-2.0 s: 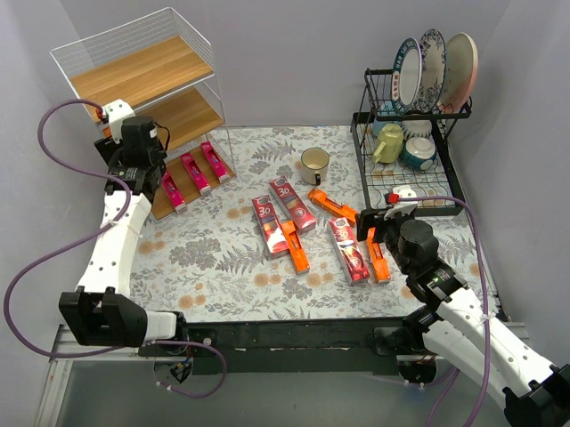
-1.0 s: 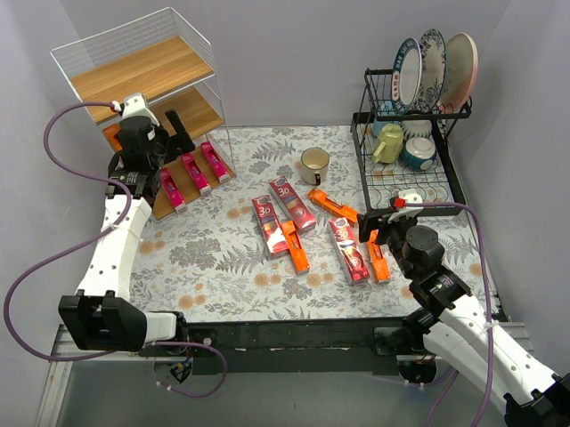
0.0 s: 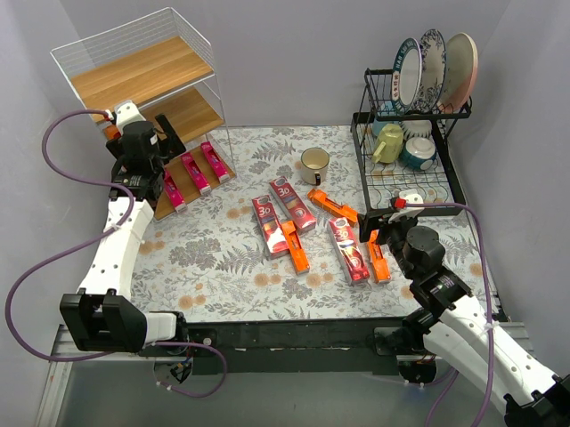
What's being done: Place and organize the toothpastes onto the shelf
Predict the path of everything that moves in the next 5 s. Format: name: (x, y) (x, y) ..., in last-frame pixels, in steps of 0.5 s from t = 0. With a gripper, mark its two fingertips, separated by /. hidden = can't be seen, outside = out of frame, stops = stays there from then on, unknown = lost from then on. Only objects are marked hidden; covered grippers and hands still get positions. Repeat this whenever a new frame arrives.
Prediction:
robot's left gripper: (139, 155)/(171, 139) (192, 158)/(223, 146) (267, 225)/(300, 218) (284, 257)/(313, 254) (286, 264)/(307, 263) (283, 268)/(294, 268) (292, 256)/(304, 255) (264, 206)/(276, 204) (199, 177)/(211, 172) (162, 154)/(174, 148) (152, 148)/(165, 141)

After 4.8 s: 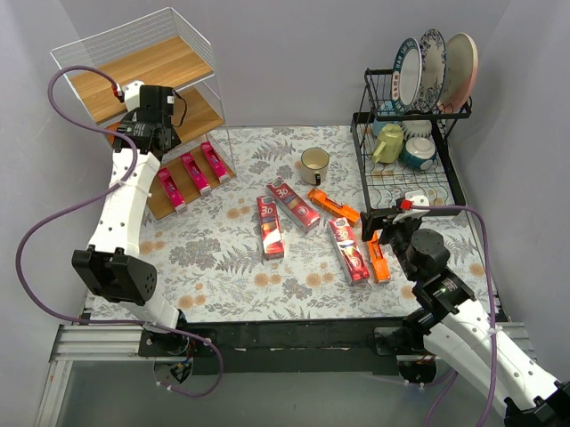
orange toothpaste box: (333, 206) (333, 206) (333, 206) (333, 206) (333, 206) (333, 206) (333, 206) (330, 209) (322, 218) (319, 222) (319, 222)
red 3D toothpaste box: (348, 251) (348, 251) (348, 251) (348, 251) (348, 251) (348, 251) (348, 251) (348, 254) (348, 262) stops
robot's left gripper: (152, 149)/(164, 142) (152, 149)/(167, 142) (150, 147)/(162, 142) (147, 142)/(159, 137) (140, 143)/(167, 132) (166, 150)/(198, 136) (211, 185)/(240, 180) (226, 208)/(255, 207) stops
robot's right gripper: (362, 211)/(392, 205) (362, 211)/(392, 205) (362, 211)/(392, 205) (362, 211)/(391, 205) (361, 212)/(391, 206) (352, 219)/(380, 212) (334, 205)/(360, 197) (332, 212)/(353, 205) (312, 242)/(333, 234) (315, 223)/(337, 216) (307, 197)/(329, 192)

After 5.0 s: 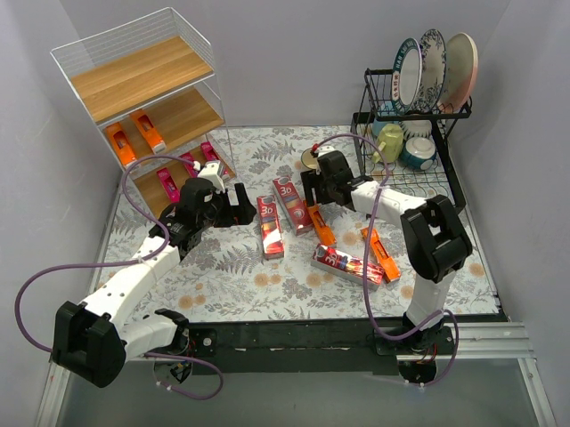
orange toothpaste box: (319, 222) (320, 221) (323, 221) (326, 218) (327, 218) hidden hidden hidden (279, 142) hidden hidden
robot's left gripper: (227, 212)/(256, 210) (227, 213)/(256, 211) (229, 214)/(258, 213) (250, 224)/(280, 226) (299, 226)/(329, 234) (305, 234)/(327, 239) (312, 237)/(326, 240) (311, 227)/(322, 229) (265, 172)/(278, 170) (205, 161)/(217, 157) (175, 136)/(187, 131)
robot's right gripper: (307, 198)/(329, 193) (298, 205)/(319, 199) (314, 202)/(330, 200) (322, 193)/(339, 194) (353, 180)/(382, 182) (385, 194)/(418, 199) (385, 197)/(417, 201) (388, 196)/(420, 200) (393, 196)/(427, 200) stops

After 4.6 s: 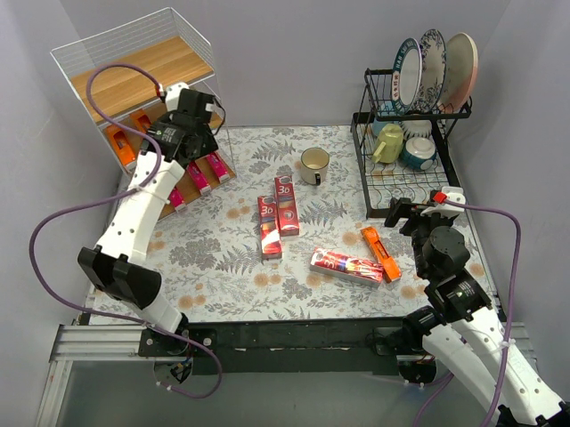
orange toothpaste box: (380, 254) (380, 254) (380, 254) (380, 254) (380, 254) (380, 254) (380, 254) (380, 254) (378, 254) (375, 251) (370, 235)
robot's left gripper: (192, 150)/(204, 145) (176, 137)/(187, 132) (176, 136)/(187, 129) (174, 133)/(184, 128) (170, 137)/(191, 125) (194, 161)/(226, 153) (225, 212)/(254, 212) (227, 207)/(256, 210) (233, 210)/(261, 213) (279, 221)/(310, 231) (338, 239)/(372, 255)
robot's right gripper: (394, 197)/(427, 201) (394, 197)/(427, 201) (394, 197)/(428, 201) (394, 197)/(427, 200) (387, 200)/(421, 201) (365, 217)/(397, 214) (364, 230)/(393, 229) (363, 243)/(385, 242) (366, 241)/(379, 240) (366, 233)/(377, 234) (361, 217)/(372, 219)

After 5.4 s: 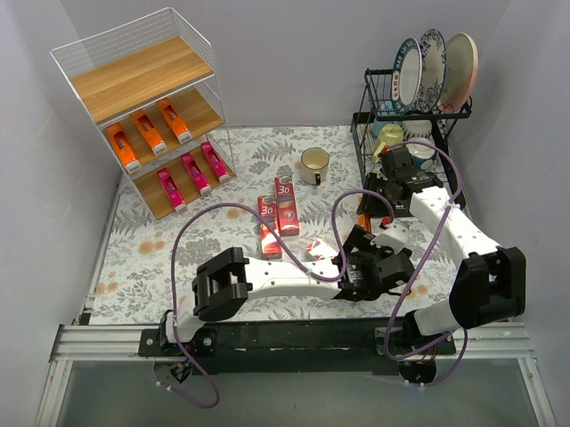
orange toothpaste box: (364, 222) (362, 222) (360, 222) (351, 228) (340, 232) (309, 212) (247, 162) (208, 125) (196, 110) hidden (200, 108)
robot's left gripper: (352, 241)/(384, 256) (350, 239)/(373, 251) (353, 242)/(367, 249) (348, 245)/(359, 251) (332, 251)/(343, 255) (303, 230)/(316, 232) (240, 178)/(254, 175) (208, 138)/(221, 133) (195, 125)/(207, 120) (199, 121)/(210, 116) (199, 119)/(214, 114)
robot's right gripper: (359, 211)/(369, 213) (358, 210)/(368, 213) (357, 208)/(367, 211) (348, 208)/(363, 213) (344, 182)/(367, 188) (383, 165)/(412, 171) (396, 190)/(427, 195) (404, 195)/(436, 200) (407, 200)/(439, 205) (407, 204)/(438, 208) (408, 205)/(440, 208)

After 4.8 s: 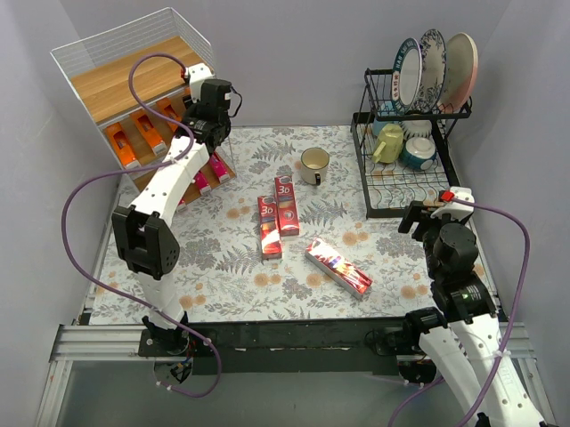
red 3D toothpaste box: (270, 227) (270, 227) (270, 227) (270, 227) (270, 227) (270, 227) (270, 227) (270, 227) (267, 225) (261, 200) (248, 114)
robot's left gripper: (200, 120)/(212, 116) (200, 118)/(212, 113) (199, 116)/(210, 112) (195, 115)/(216, 107) (197, 133)/(226, 122) (247, 234)/(281, 234) (249, 253)/(282, 252) (259, 250)/(286, 246) (264, 247)/(281, 244) (263, 228)/(282, 224) (273, 144)/(298, 140)

